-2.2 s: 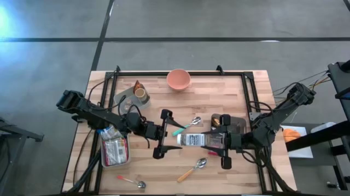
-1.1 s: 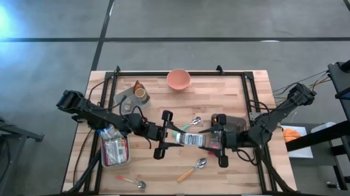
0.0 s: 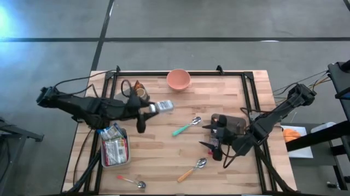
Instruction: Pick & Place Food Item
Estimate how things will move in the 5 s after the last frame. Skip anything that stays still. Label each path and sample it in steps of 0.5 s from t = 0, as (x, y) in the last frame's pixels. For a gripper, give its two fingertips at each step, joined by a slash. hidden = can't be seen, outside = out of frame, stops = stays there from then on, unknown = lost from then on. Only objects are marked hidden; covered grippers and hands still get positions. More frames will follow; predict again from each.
clear spice jar with white cap: (162, 107) (141, 99) (137, 99) hidden hidden hidden hidden hidden hidden hidden hidden
robot's left gripper: (157, 104)/(159, 112) (138, 96)/(142, 101) (129, 99)/(134, 104) (130, 98)/(135, 103) (133, 97)/(137, 102) (134, 99)/(138, 104) stops

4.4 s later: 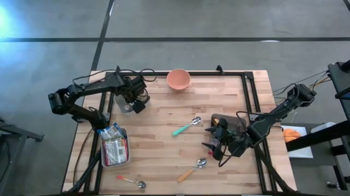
robot's left gripper: (133, 100)/(138, 106) (133, 100)/(138, 106) (131, 97)/(136, 103) (136, 98)/(141, 104) (161, 115)/(164, 123) (159, 121)/(162, 130) (160, 122)/(163, 132) (156, 118)/(159, 127) stops
robot's right gripper: (202, 143)/(205, 130) (202, 144)/(205, 131) (202, 144)/(205, 131) (202, 144)/(205, 131) (202, 144)/(205, 131) (202, 143)/(205, 131) (195, 134)/(196, 122) (192, 126)/(196, 115) (189, 131)/(186, 120) (189, 128)/(188, 122) (189, 126)/(188, 123)

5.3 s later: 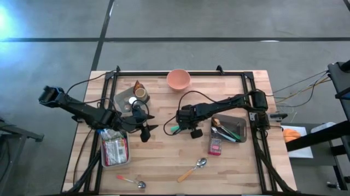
spoon with teal handle: (185, 124) (186, 126) (187, 127) (188, 129) (188, 130) (188, 130) (187, 129) (188, 119) (189, 113) (189, 114) (187, 118)
robot's left gripper: (155, 118)/(158, 126) (157, 118)/(160, 125) (164, 120)/(166, 126) (174, 134)/(175, 140) (177, 139)/(177, 144) (177, 140)/(177, 141) (178, 139)/(178, 140) (180, 129)/(180, 130) (184, 121)/(184, 122) (186, 125)/(186, 126) (185, 126)/(185, 128)
robot's right gripper: (188, 124)/(188, 124) (189, 126)/(189, 125) (186, 130)/(186, 130) (187, 129)/(187, 128) (187, 129)/(187, 128) (187, 128)/(186, 126) (186, 131)/(182, 122) (190, 127)/(192, 115) (199, 125)/(209, 115) (200, 124)/(210, 115) (181, 135)/(189, 124)

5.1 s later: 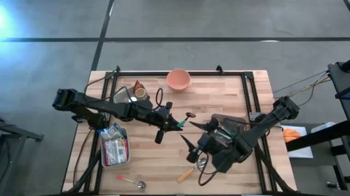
spoon with teal handle: (186, 119) (180, 121) (176, 121) (176, 120) (177, 122) (178, 123) (190, 117) (206, 111) (218, 121) (227, 129) (229, 130)
robot's left gripper: (183, 127)/(183, 129) (178, 129)/(177, 130) (177, 129)/(176, 131) (178, 126)/(177, 128) (178, 124)/(177, 128) (179, 123)/(176, 132) (178, 120)/(174, 136) (164, 120)/(165, 132) (159, 124)/(160, 137) stops
robot's right gripper: (181, 134)/(189, 122) (172, 131)/(179, 117) (170, 126)/(174, 116) (173, 123)/(173, 122) (175, 124)/(175, 123) (175, 125)/(175, 124) (179, 123)/(180, 122) (206, 114)/(207, 114) (226, 120)/(226, 119) (230, 130)/(231, 130) (231, 129)/(232, 128)

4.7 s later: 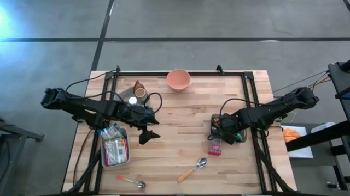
robot's left gripper: (159, 124)/(160, 137) (159, 123)/(160, 136) (159, 123)/(160, 136) (159, 123)/(160, 136) (159, 123)/(160, 136) (150, 146)/(146, 160) (142, 167)/(137, 183) (135, 172)/(130, 187) (136, 171)/(132, 186) (137, 172)/(132, 184) (139, 179)/(137, 183)
robot's right gripper: (232, 130)/(232, 129) (232, 129)/(232, 129) (232, 132)/(232, 132) (229, 134)/(231, 130) (230, 136)/(235, 128) (228, 133)/(233, 125) (223, 135)/(228, 126) (222, 137)/(228, 129) (220, 138)/(226, 129) (218, 138)/(224, 130) (217, 139)/(223, 131)

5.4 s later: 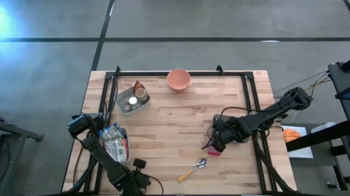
small spoon with red handle: hidden hidden hidden (172, 122) (174, 124) (176, 126) (176, 128) (177, 129) (179, 129) (189, 125) (201, 120)
robot's left gripper: (142, 178)/(142, 178) (149, 175)/(149, 175) (159, 154)/(159, 154) (171, 121)/(171, 121) (176, 123)/(176, 123) (177, 125)/(177, 125) (177, 124)/(177, 124) (177, 125)/(177, 125) (177, 126)/(177, 135) (173, 126)/(174, 138) (170, 129)/(172, 140)
robot's right gripper: (216, 139)/(222, 131) (212, 141)/(217, 133) (202, 142)/(205, 132) (188, 138)/(192, 126) (173, 132)/(178, 121) (169, 129)/(175, 118) (172, 127)/(173, 124) (173, 127)/(173, 127) (177, 126)/(177, 126) (185, 122)/(185, 122) (213, 116)/(213, 116)

